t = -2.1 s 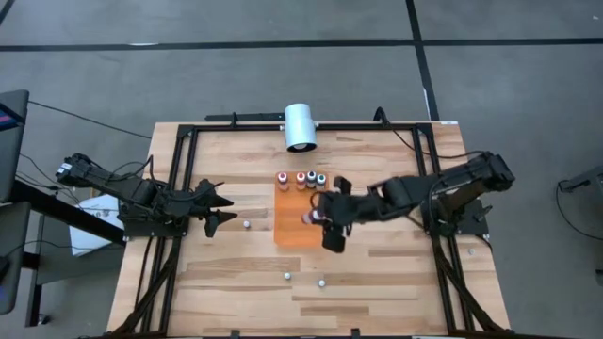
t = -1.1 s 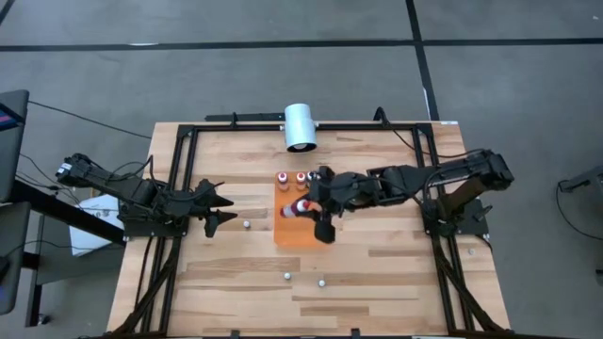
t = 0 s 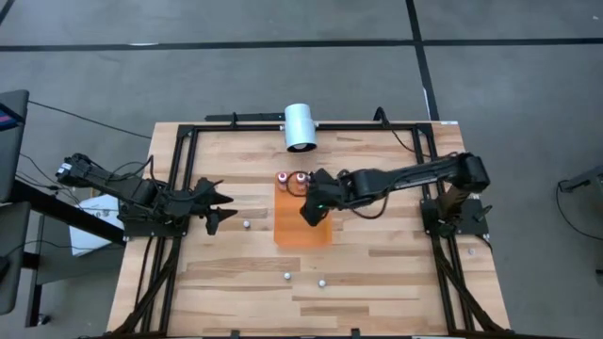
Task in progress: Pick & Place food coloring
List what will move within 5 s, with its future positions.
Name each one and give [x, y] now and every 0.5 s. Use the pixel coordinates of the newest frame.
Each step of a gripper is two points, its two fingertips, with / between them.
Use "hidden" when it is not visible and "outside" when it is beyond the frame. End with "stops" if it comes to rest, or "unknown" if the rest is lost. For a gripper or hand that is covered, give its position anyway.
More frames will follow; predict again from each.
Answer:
robot's right gripper: [312, 198]/[318, 192] [309, 203]/[315, 197] [309, 205]/[316, 199] [312, 200]/[319, 194] [312, 199]/[320, 192] [312, 201]/[322, 191] [320, 189]/[330, 179] [355, 171]/[369, 162] [367, 196]/[380, 189] [377, 211]/[385, 207] [380, 204]/[386, 200]

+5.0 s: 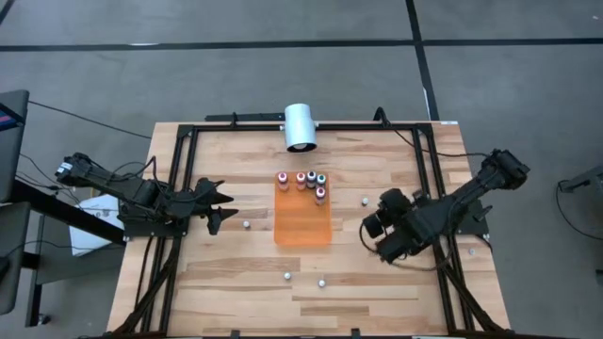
robot's right gripper: [380, 204]/[386, 200] [366, 193]/[371, 188] [370, 193]/[374, 190] [383, 184]/[386, 182] [380, 196]/[382, 194] [376, 205]/[379, 202] [366, 211]/[372, 201] [362, 210]/[370, 200] [359, 205]/[367, 196] stops

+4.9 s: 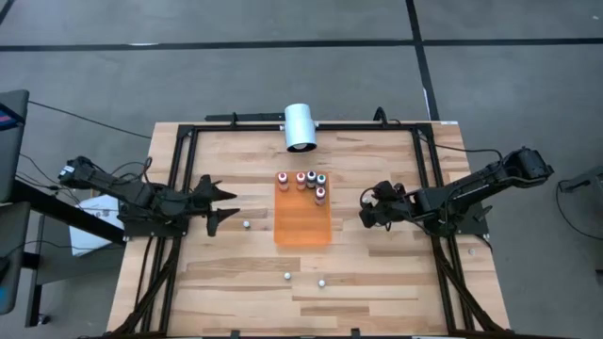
small white-capped bottle: [365, 202] [365, 202] hidden hidden [365, 202] [365, 202] [364, 201] [356, 202] [347, 206] [336, 211] [308, 214]
robot's right gripper: [361, 204]/[371, 196] [360, 201]/[369, 195] [360, 199]/[371, 193] [355, 202]/[366, 198] [360, 205]/[368, 202] [362, 205]/[365, 203] [361, 204]/[364, 203] [354, 205]/[357, 204] [340, 214]/[340, 212] [338, 215]/[338, 213] [305, 220]/[306, 217]

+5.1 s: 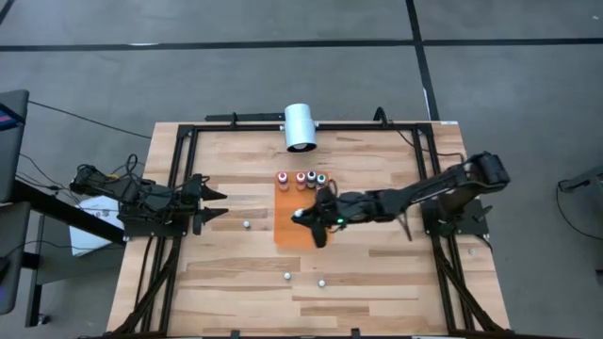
small white-capped bottle: [298, 214] [288, 206] [290, 206] [295, 209] [294, 211] [287, 218] [286, 218] [285, 219] [284, 222] hidden hidden
robot's right gripper: [295, 220]/[295, 217] [279, 210]/[281, 207] [283, 207]/[286, 205] [291, 212]/[294, 210] [290, 214]/[293, 213] [285, 221]/[288, 219] [284, 222]/[287, 220] stops

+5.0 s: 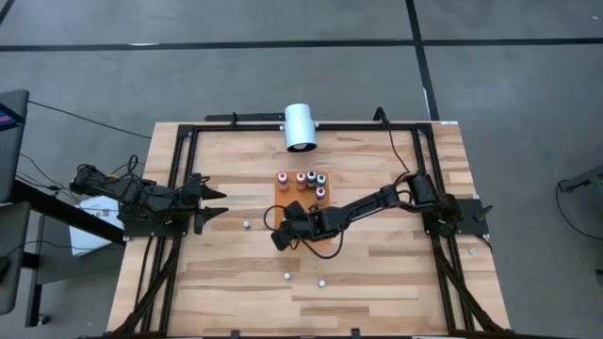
robot's left gripper: [227, 196]/[229, 209] [227, 196]/[229, 209] [227, 197]/[229, 209] [227, 198]/[229, 210] [230, 208]/[232, 219] [240, 213]/[243, 223] [248, 213]/[252, 223] [248, 211]/[253, 221] stops
robot's right gripper: [283, 226]/[288, 222] [281, 226]/[289, 221] [280, 223]/[288, 217] [282, 214]/[288, 207] [324, 226]/[329, 220] [355, 229]/[360, 225] [367, 198]/[372, 192] [383, 177]/[385, 174] [389, 177]/[389, 177] [385, 189]/[385, 189] [378, 204]/[378, 204]

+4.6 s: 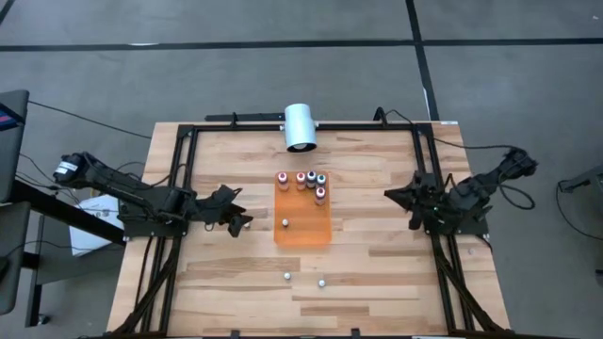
robot's right gripper: [384, 193]/[384, 193] [377, 205]/[377, 205] [376, 201]/[376, 201] [373, 192]/[373, 192] [372, 181]/[372, 181] stops

